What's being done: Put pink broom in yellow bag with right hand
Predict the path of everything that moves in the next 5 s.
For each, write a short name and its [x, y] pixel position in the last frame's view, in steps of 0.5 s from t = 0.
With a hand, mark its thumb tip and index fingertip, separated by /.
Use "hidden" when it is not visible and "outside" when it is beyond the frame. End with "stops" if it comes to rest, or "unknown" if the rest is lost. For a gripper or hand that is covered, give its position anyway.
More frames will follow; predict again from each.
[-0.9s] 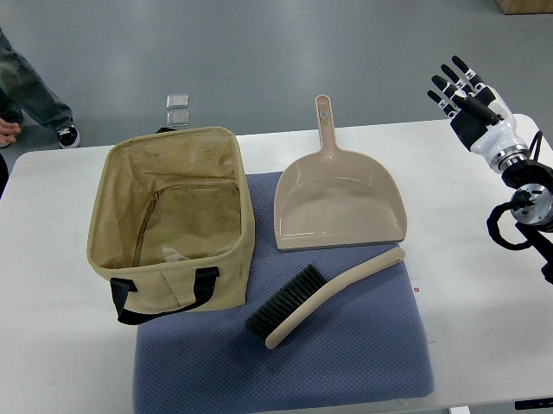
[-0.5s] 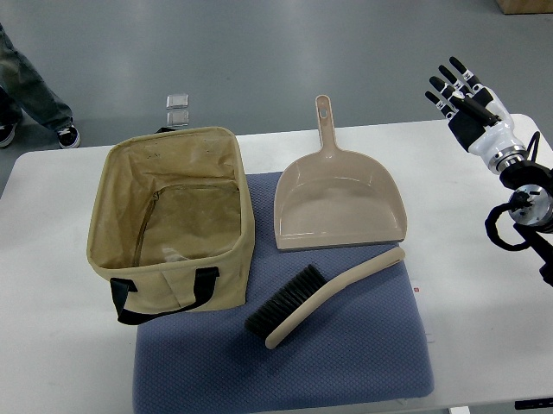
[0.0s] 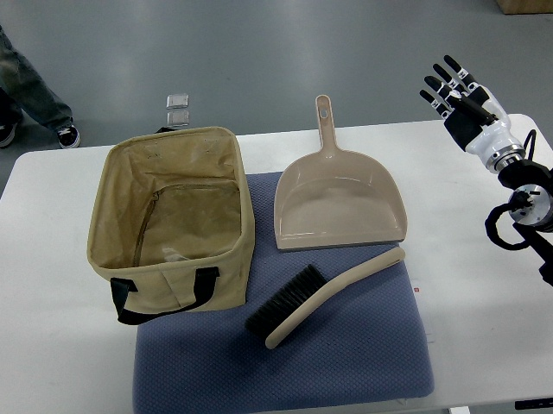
pink hand broom with black bristles: [318, 297] [318, 297] [318, 297] [318, 297] [318, 297] [318, 297] [318, 297] [318, 297] [316, 296] [310, 294] [326, 201]
white and black robot hand: [448, 99]/[422, 92] [443, 101]/[416, 93] [436, 105]/[410, 97] [428, 112]/[399, 102] [414, 123]/[380, 105] [383, 201]/[355, 155] [380, 251]/[340, 204] [382, 282]/[330, 244] [374, 278]/[341, 261] [361, 264]/[342, 254] [378, 166]/[361, 159]

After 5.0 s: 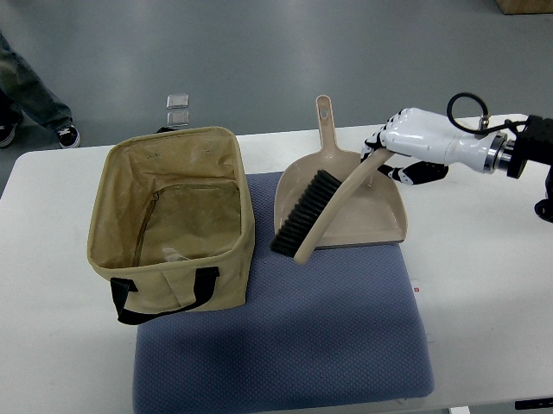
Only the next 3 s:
pink hand broom with black bristles: [327, 202] [302, 100] [169, 149] [210, 195] [197, 188] stops
white and black robot hand: [378, 167]/[361, 160] [364, 60]/[347, 49] [228, 96]/[208, 87] [233, 132]/[178, 91] [249, 103]/[199, 39] [339, 17]/[346, 0] [435, 59]/[418, 39]

